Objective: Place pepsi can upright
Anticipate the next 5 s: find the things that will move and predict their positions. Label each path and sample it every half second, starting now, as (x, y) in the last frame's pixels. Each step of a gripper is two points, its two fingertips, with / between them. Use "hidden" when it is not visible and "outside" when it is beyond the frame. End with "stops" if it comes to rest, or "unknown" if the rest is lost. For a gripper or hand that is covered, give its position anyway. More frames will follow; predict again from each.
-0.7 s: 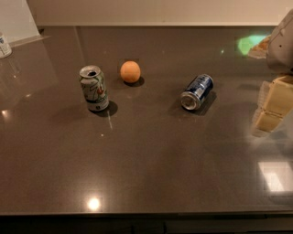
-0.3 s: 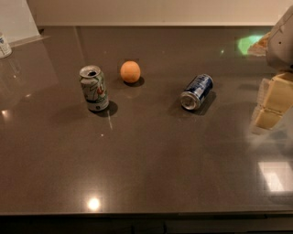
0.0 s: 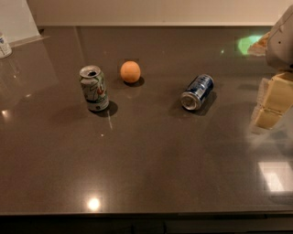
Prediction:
robot gripper: (256, 131)/(249, 52) (234, 109)/(252, 50) (217, 96)/(252, 51) (203, 87)/(250, 54) (190, 78)/(248, 56) (182, 75)/(244, 63) (178, 77)/(240, 70) (176, 80)/(237, 77) (177, 86)/(232, 84) (182, 91)/(224, 90) (186, 86)/(217, 85)

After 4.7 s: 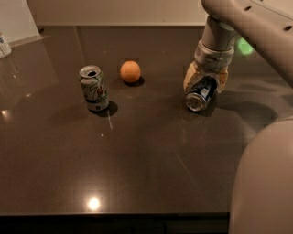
blue pepsi can: (201, 94) (201, 87) (202, 80) (203, 73) (205, 66) (203, 65) (205, 58) (206, 58) (208, 61) (209, 67) (210, 70)
robot gripper: (186, 91)/(220, 92) (186, 83)/(216, 82) (186, 75)/(213, 72) (187, 68)/(208, 62) (188, 62)/(201, 52) (188, 61)/(201, 45) (191, 54)/(207, 33) (193, 58)/(206, 32) (195, 63)/(207, 35) (198, 69)/(208, 42) (199, 70)/(210, 45)

